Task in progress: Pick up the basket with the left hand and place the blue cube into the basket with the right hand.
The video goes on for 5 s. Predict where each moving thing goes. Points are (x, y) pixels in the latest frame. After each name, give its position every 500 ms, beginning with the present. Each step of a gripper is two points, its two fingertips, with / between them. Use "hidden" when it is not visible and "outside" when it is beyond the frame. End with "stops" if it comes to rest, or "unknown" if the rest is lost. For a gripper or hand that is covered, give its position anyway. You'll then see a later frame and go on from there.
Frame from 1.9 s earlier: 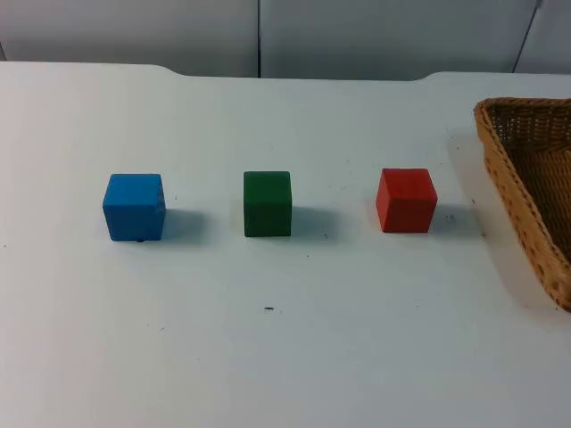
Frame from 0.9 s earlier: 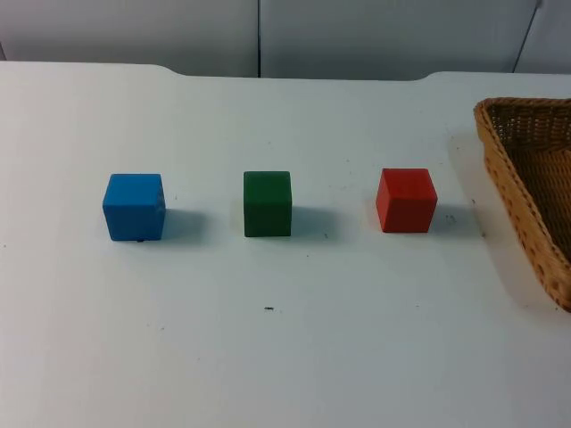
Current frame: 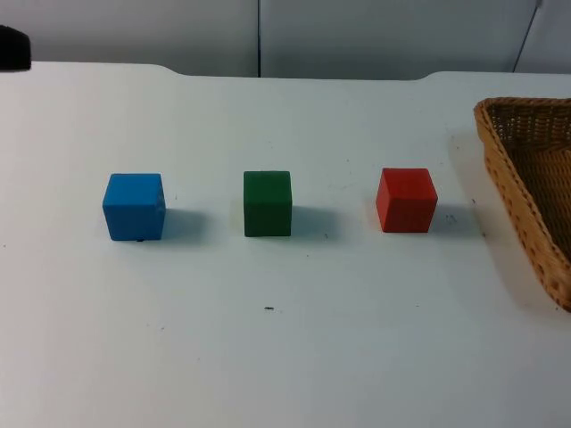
wicker basket: (541, 193) (541, 193) (541, 193) (541, 193) (541, 193) (541, 193) (541, 193) (541, 192) (543, 192) (548, 188) (557, 191)
left gripper: (0, 103)/(29, 55) (198, 99)/(275, 54) (352, 116)/(462, 82) (430, 173)/(542, 154) (454, 200)/(561, 183) (472, 214)/(565, 196) (489, 227)/(569, 208) (507, 238)/(569, 220) (526, 246)/(569, 231) (542, 243)/(561, 235) (546, 233)/(562, 226)

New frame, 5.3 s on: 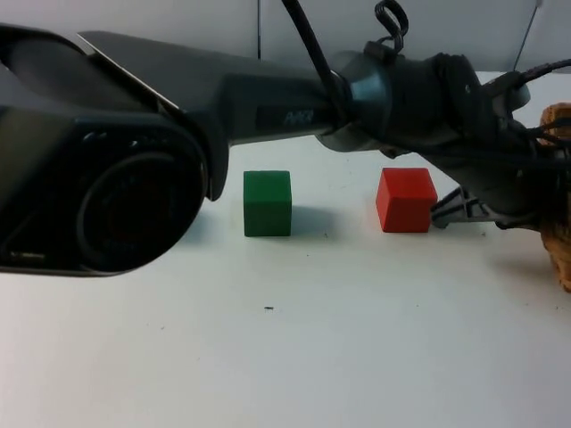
wicker basket: (563, 193) (567, 58) (566, 64) (565, 57) (563, 14) (502, 36) (426, 76) (243, 85) (164, 103) (85, 120) (68, 133)
left gripper: (549, 227)/(563, 220) (569, 128)/(569, 119) (559, 98)/(567, 89) (554, 70)/(567, 62) (544, 13)/(558, 12) (447, 46)/(460, 42) (329, 103)/(342, 94) (138, 96)/(151, 88) outside outside outside

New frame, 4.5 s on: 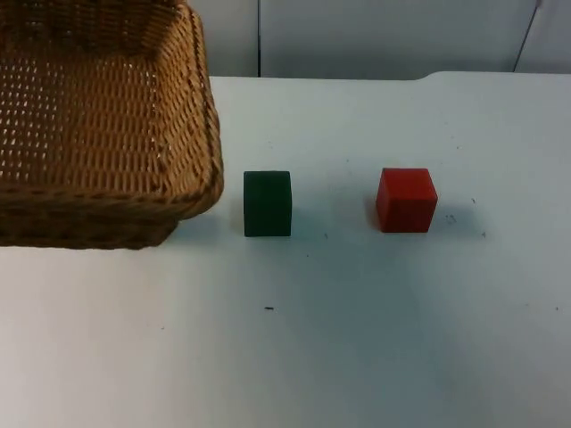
wicker basket: (85, 120) (68, 133) (61, 151) (44, 165) (34, 178) (37, 193) (35, 190) (34, 185) (34, 184) (34, 181) (35, 178)
right gripper: outside outside outside (302, 43)/(303, 0) (256, 82)/(260, 34) (180, 147)/(187, 91) (137, 191)/(148, 132) (120, 216)/(133, 157) (124, 223)/(137, 165) (126, 234)/(138, 176) (130, 238)/(141, 184)

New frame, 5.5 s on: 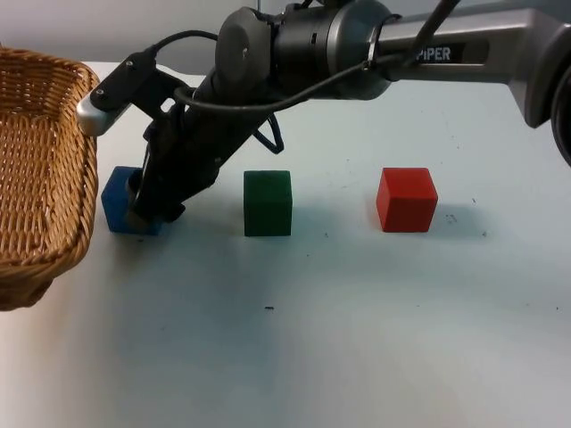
wicker basket: (36, 176) (37, 175) (39, 176) (41, 175) (41, 173) (41, 171) (42, 174) (42, 175) (43, 175) (50, 167) (60, 164)
blue cube: (134, 201) (141, 165) (157, 90) (118, 29) (55, 33) (15, 108) (9, 145) (12, 149) (13, 148) (27, 142) (58, 142)
right gripper: (135, 224)/(143, 181) (142, 184)/(150, 143) (156, 100)/(165, 68) (118, 33)/(130, 17) (54, 37)/(70, 25) (9, 121)/(25, 87) (0, 170)/(17, 121) (0, 172)/(15, 112) (0, 81)/(17, 30) outside outside

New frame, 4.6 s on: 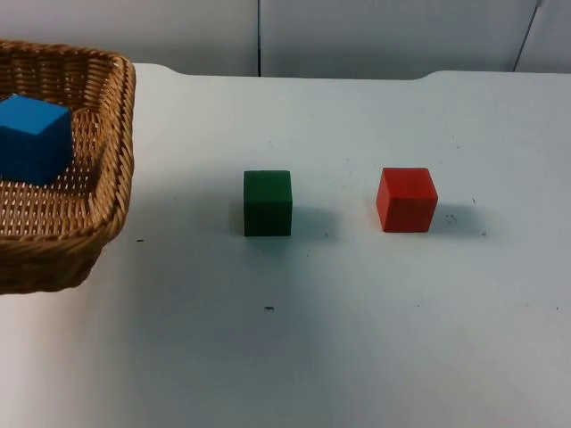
wicker basket: (52, 165) (62, 164) (62, 177) (61, 187) (58, 192) (55, 189) stops
blue cube: (30, 140) (65, 143) (69, 159) (69, 170) (65, 174) (59, 172) stops

